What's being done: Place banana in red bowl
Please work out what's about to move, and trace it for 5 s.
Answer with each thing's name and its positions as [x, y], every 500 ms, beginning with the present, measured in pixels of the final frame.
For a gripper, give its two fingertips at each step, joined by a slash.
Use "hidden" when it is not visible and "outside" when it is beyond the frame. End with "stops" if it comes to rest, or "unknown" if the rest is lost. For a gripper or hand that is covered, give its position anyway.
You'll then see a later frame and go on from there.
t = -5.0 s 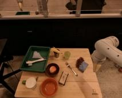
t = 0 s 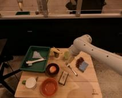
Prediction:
robot's right gripper: [69, 63]/[68, 50] [64, 61]/[64, 49] [63, 60]/[63, 52] [61, 58]/[61, 56] [60, 59]/[60, 59] [59, 61]/[59, 61] [58, 66]/[58, 62] [59, 66]/[57, 56] [57, 61]/[56, 51] [56, 59]/[56, 49] [56, 58]/[58, 47]

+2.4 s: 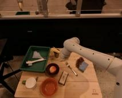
robot's right gripper: [59, 61]/[59, 61] [58, 64]/[58, 62] [59, 67]/[57, 58] [57, 61]/[56, 51] [56, 60]/[56, 49] [56, 58]/[57, 47] [57, 58]/[60, 48] [57, 57]/[60, 47] [57, 54]/[59, 50] [58, 52]/[58, 51] [58, 52]/[58, 51]

